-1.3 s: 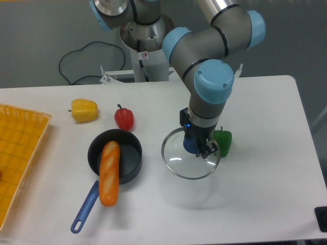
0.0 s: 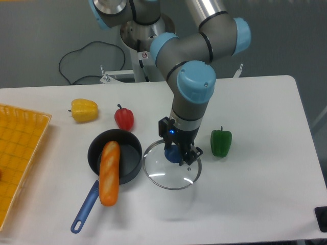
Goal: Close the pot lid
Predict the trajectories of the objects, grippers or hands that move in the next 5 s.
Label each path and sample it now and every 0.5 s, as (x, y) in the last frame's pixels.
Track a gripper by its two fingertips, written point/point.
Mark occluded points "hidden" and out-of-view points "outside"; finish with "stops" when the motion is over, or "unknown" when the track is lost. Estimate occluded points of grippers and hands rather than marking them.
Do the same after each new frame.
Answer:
glass pot lid with blue knob: (172, 164) (156, 152) (137, 141) (124, 139) (118, 142) (116, 148) (113, 150) (111, 152) stops
gripper: (181, 163)/(171, 153) (164, 146)/(154, 136) (145, 137)/(136, 127) (126, 132)/(118, 122) (125, 138)/(117, 129) (123, 144)/(114, 135) (118, 148)/(110, 139) (116, 149)/(107, 141) stops

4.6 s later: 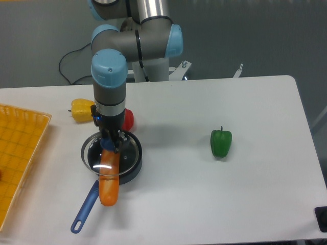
gripper: (115, 149)/(108, 141) (116, 150)/(108, 141) (116, 150)/(108, 141) (116, 150)/(108, 142) (116, 152)/(109, 144) (118, 152)/(110, 143) (118, 152)/(110, 143) (120, 153)/(109, 141) (119, 154)/(107, 141) (122, 157)/(105, 138) (134, 155)/(117, 136)

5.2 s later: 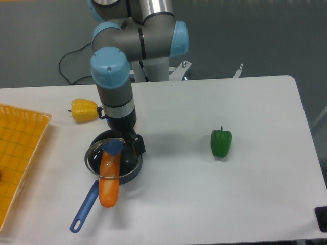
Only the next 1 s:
gripper: (136, 155)/(120, 135) (156, 149)/(142, 127) (179, 141)/(165, 119)

